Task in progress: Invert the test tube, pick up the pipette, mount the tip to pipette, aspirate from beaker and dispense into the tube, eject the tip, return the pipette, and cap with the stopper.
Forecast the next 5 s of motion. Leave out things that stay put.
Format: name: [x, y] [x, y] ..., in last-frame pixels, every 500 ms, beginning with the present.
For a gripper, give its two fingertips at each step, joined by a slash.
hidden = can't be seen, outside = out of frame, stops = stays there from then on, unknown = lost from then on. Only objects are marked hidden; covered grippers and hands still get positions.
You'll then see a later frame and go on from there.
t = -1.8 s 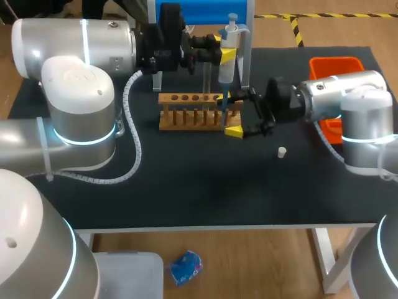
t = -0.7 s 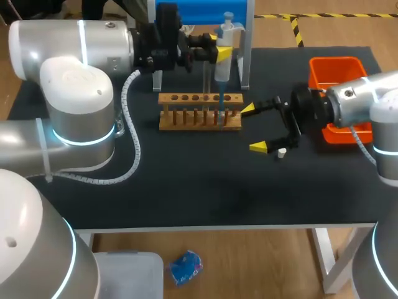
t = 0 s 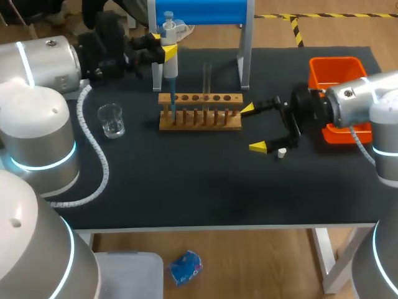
white pipette with blue tip: [170, 55] [139, 47] [115, 45] [110, 48] [110, 49] [110, 49] [110, 49] [110, 51] [109, 56] [103, 62] [102, 62]
robot's left gripper: [171, 40]/[175, 46] [136, 30]/[142, 36] [112, 29]/[118, 35] [108, 33]/[114, 39] [108, 33]/[114, 39] [108, 33]/[114, 39] [108, 33]/[114, 39] [106, 33]/[112, 39] [106, 41]/[112, 46] [99, 47]/[106, 52] [99, 47]/[106, 52]
robot's right gripper: [247, 147]/[238, 117] [238, 145]/[231, 117] [200, 147]/[197, 118] [171, 150]/[169, 122] [169, 149]/[169, 122] [151, 146]/[156, 121] [136, 145]/[143, 120] [132, 146]/[139, 121] stops

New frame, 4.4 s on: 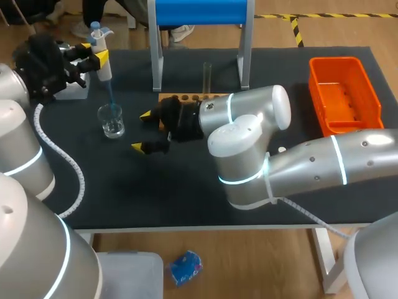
white pipette with blue tip: [103, 62] [102, 62] [101, 62] [98, 66] [102, 75] [103, 75] [102, 77] stops
robot's left gripper: [100, 47]/[107, 52] [99, 47]/[106, 52] [99, 47]/[105, 52] [95, 52]/[101, 57] [99, 62]/[105, 67] [100, 61]/[106, 66] [100, 63]/[106, 68] stops
robot's right gripper: [131, 146]/[139, 121] [131, 146]/[139, 121] [131, 146]/[139, 121] [131, 146]/[139, 121] [131, 146]/[139, 121] [131, 146]/[139, 121] [131, 146]/[139, 121] [131, 146]/[139, 121] [131, 146]/[138, 121] [127, 123]/[135, 98] [129, 81]/[138, 53]

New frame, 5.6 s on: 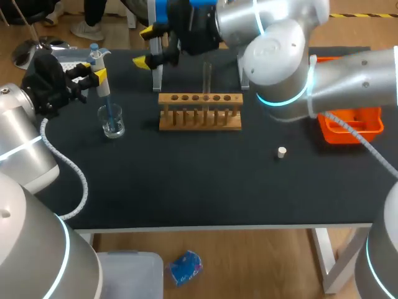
robot's right gripper: [133, 62]/[139, 39] [123, 48]/[123, 44] [100, 42]/[100, 42] [89, 40]/[89, 40] [87, 44]/[87, 44] [88, 45]/[88, 45] [90, 51]/[90, 51] [90, 53]/[90, 53] [83, 42]/[83, 42] [88, 37]/[90, 23] [138, 41]/[144, 13]

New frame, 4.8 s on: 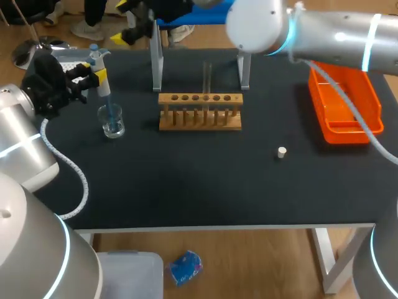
white pipette with blue tip: [101, 78] [101, 78] [101, 78] [101, 78] [101, 78] [101, 78] [101, 78] [101, 74] [101, 61] [103, 50] [103, 50]
robot's left gripper: [99, 66]/[105, 70] [99, 66]/[105, 70] [99, 66]/[105, 70] [99, 66]/[105, 70] [99, 66]/[105, 70] [99, 66]/[105, 70] [99, 66]/[105, 70] [98, 64]/[103, 69] [98, 48]/[104, 53] [100, 36]/[107, 41] [100, 36]/[107, 42]
robot's right gripper: [113, 41]/[118, 13] [179, 43]/[186, 14] [244, 59]/[250, 31] [261, 86]/[266, 60] [243, 94]/[250, 69] [236, 93]/[243, 69] stops

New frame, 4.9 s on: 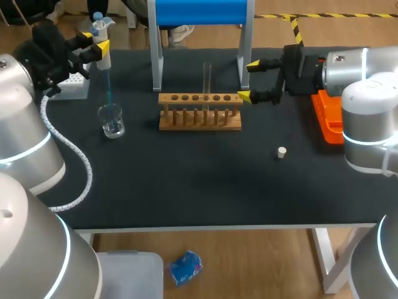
white pipette with blue tip: [103, 50] [104, 49] [119, 20] [156, 3] [178, 14] [182, 14] [198, 16] [205, 18] [208, 18] [208, 18] [204, 19]
robot's left gripper: [100, 36]/[107, 42] [101, 36]/[107, 42] [114, 8]/[121, 14] outside outside outside outside outside outside outside outside

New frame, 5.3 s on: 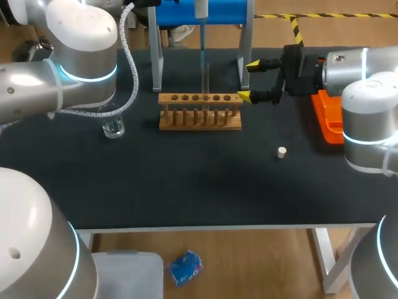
white pipette with blue tip: [201, 19] [205, 19] [208, 20] [208, 21] [208, 22] [208, 24] [208, 26] stops
robot's left gripper: outside outside outside outside outside outside/[214, 0] outside/[214, 4] [210, 3]/[214, 7] stops

